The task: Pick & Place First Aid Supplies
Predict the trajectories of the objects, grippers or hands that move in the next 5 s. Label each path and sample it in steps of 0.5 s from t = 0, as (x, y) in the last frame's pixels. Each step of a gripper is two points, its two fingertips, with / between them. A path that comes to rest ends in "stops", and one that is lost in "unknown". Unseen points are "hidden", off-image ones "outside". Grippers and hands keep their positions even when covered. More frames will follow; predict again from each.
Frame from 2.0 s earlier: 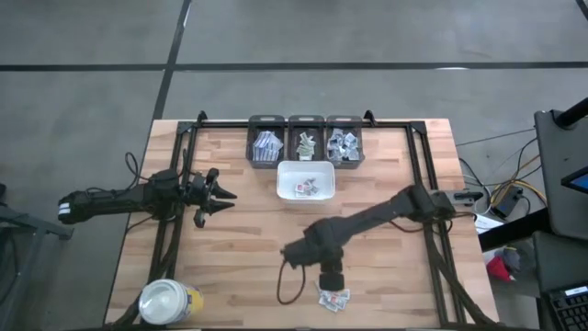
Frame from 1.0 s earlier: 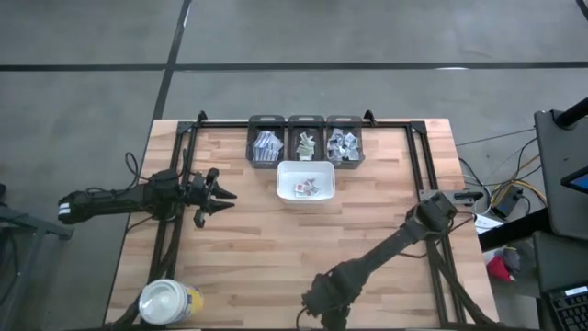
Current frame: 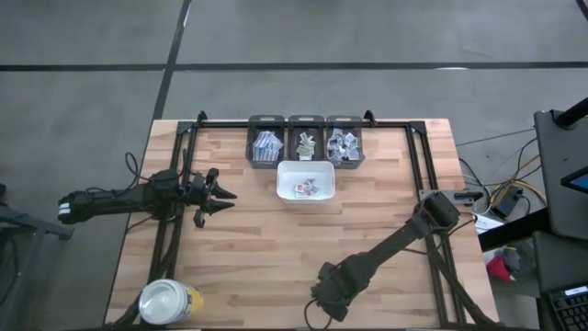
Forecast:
robot's right gripper: (344, 298)/(348, 291) (344, 297)/(348, 291) (348, 293)/(350, 290) (360, 283)/(360, 283) (365, 275)/(365, 275) (360, 271)/(360, 271) (321, 250)/(321, 250) (316, 192)/(316, 192) (317, 167)/(317, 167) (312, 176)/(312, 176) (309, 177)/(309, 177)

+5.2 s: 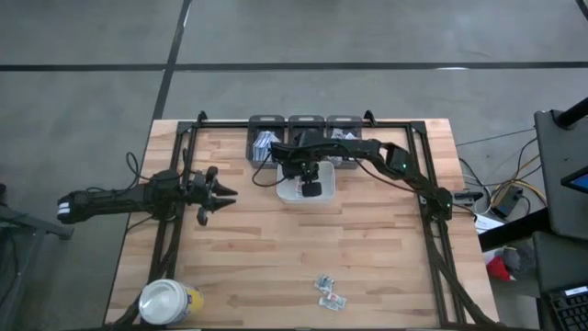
robot's right gripper: (309, 178)/(309, 178) (311, 180)/(311, 180) (309, 181)/(309, 176) (312, 176)/(311, 168) (310, 204)/(312, 197) (325, 260)/(326, 253) (333, 289)/(336, 281) (343, 304)/(346, 297) stops

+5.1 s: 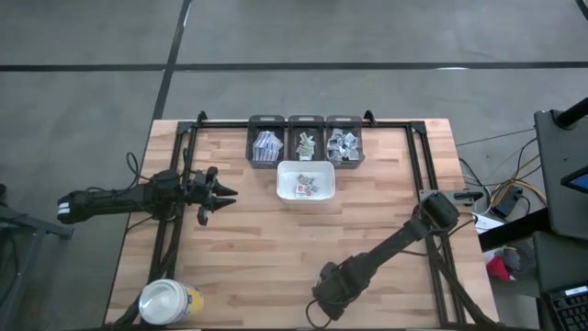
robot's right gripper: (344, 300)/(348, 295) (348, 296)/(351, 293) (350, 294)/(350, 294) (354, 292)/(354, 292) (348, 291)/(348, 291) (311, 244)/(311, 244) (297, 188)/(297, 188) (315, 171)/(315, 171) (316, 180)/(316, 180) (314, 180)/(314, 180) (308, 186)/(308, 184)

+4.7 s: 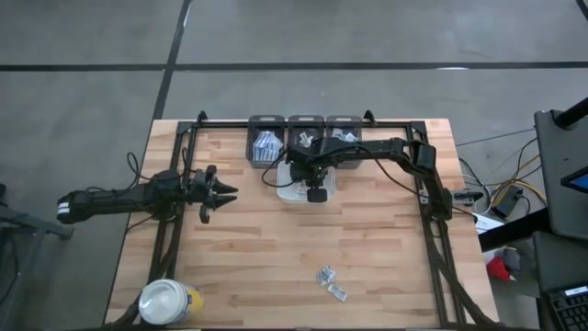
robot's right gripper: (309, 183)/(309, 183) (308, 186)/(308, 181) (310, 186)/(310, 179) (325, 228)/(326, 222) (335, 277)/(336, 269) (339, 292)/(343, 283) (339, 294)/(343, 287) (340, 294)/(345, 288) (341, 296)/(345, 291) (343, 293)/(345, 291) (350, 291)/(350, 290)

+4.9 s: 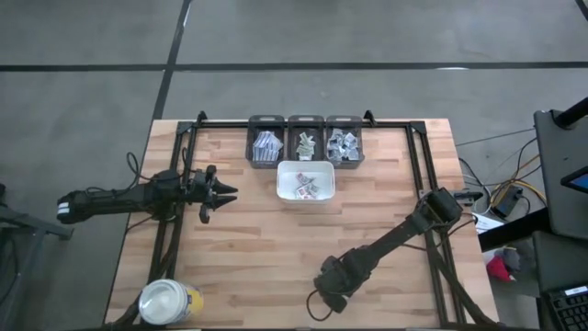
robot's right gripper: (348, 290)/(348, 290) (354, 298)/(354, 298) (323, 271)/(323, 271) (302, 203)/(302, 203) (313, 170)/(313, 170) (315, 179)/(315, 179) (310, 179)/(310, 179) (311, 180)/(310, 176) (319, 200)/(321, 196) (331, 245)/(332, 240) (332, 269)/(335, 261)

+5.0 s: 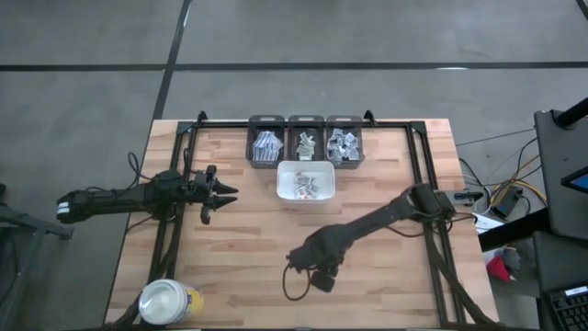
robot's right gripper: (332, 269)/(335, 261) (331, 275)/(334, 268) (333, 277)/(336, 270) (333, 277)/(336, 271) (334, 274)/(335, 274) (338, 276)/(338, 276) (344, 272)/(344, 272) (367, 249)/(367, 249) (355, 208)/(355, 208) (354, 152)/(354, 152) (349, 144)/(349, 144)

